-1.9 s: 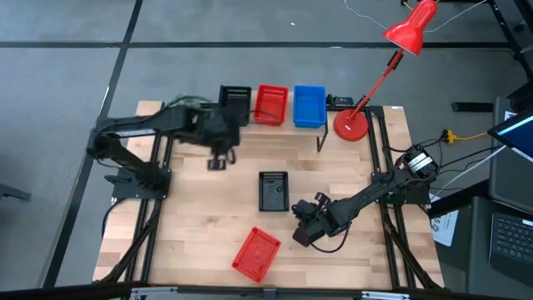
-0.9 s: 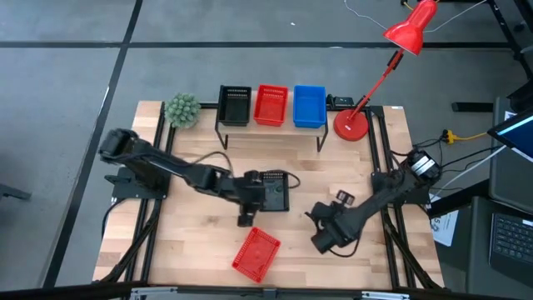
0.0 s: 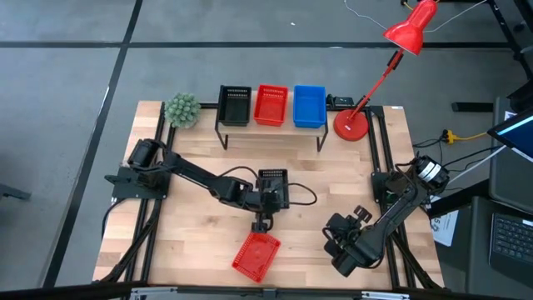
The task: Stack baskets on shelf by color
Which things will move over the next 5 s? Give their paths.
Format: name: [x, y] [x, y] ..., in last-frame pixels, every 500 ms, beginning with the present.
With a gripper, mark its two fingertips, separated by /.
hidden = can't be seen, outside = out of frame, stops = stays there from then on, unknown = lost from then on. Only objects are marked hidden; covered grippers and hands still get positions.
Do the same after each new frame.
black plastic basket: [273, 189] [270, 185] [267, 182] [257, 156] [246, 124] [236, 100] stops
robot's left gripper: [276, 206]/[275, 211] [274, 207]/[274, 212] [268, 208]/[268, 208] [235, 137]/[235, 137] [231, 110]/[231, 110] [232, 115]/[232, 115] [233, 114]/[233, 118] [234, 142]/[234, 146] [237, 210]/[236, 215] [246, 270]/[243, 275] [248, 272]/[245, 277]

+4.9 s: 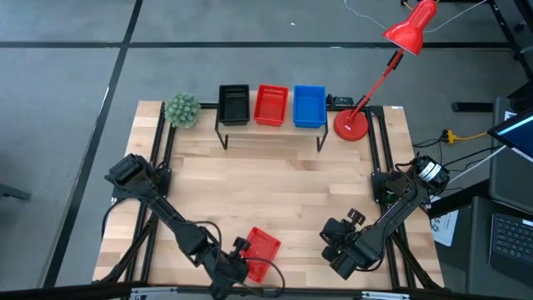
red plastic basket: [256, 254] [256, 254] [256, 252] [257, 250] [257, 247] [263, 167] [268, 113] [271, 95] stops
robot's left gripper: [248, 274]/[245, 279] [246, 271]/[244, 276] [245, 271]/[243, 276] [243, 268]/[241, 273] [250, 268]/[250, 268] [259, 199]/[259, 199] [265, 119]/[265, 119] stops
robot's right gripper: [333, 234]/[336, 228] [332, 234]/[336, 228] [332, 234]/[336, 228] [332, 234]/[336, 228] [330, 236]/[334, 230] [329, 238]/[333, 232] [318, 221]/[323, 216] [318, 205]/[324, 200] stops

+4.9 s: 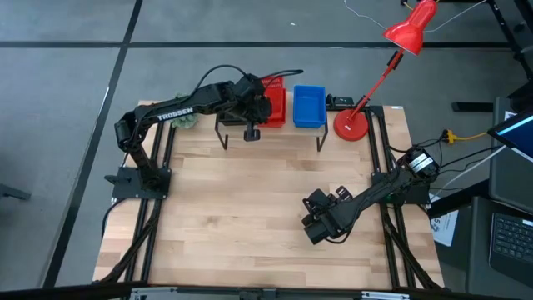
robot's left gripper: [268, 119]/[268, 119] [266, 120]/[266, 120] [266, 116]/[266, 120] [265, 111]/[265, 115] [257, 125]/[258, 129] [223, 158]/[223, 163] [214, 182]/[213, 186] [214, 192]/[212, 197] [217, 189]/[215, 194] [214, 182]/[213, 186] [212, 175]/[212, 180]
robot's right gripper: [319, 206]/[324, 201] [319, 206]/[324, 202] [319, 206]/[324, 202] [319, 206]/[324, 202] [320, 207]/[325, 203] [318, 220]/[322, 215] [318, 225]/[322, 220] [315, 231]/[320, 225] [312, 227]/[316, 222] [311, 226]/[315, 221] [299, 221]/[302, 215]

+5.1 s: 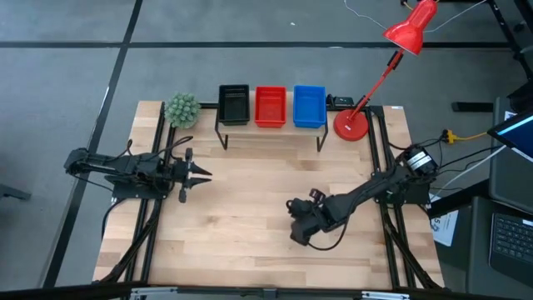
robot's right gripper: [297, 219]/[300, 213] [294, 219]/[295, 212] [296, 216]/[297, 209] [304, 209]/[305, 203] [312, 208]/[311, 201] [324, 196]/[323, 190] [327, 191]/[326, 184] [332, 182]/[331, 175] stops

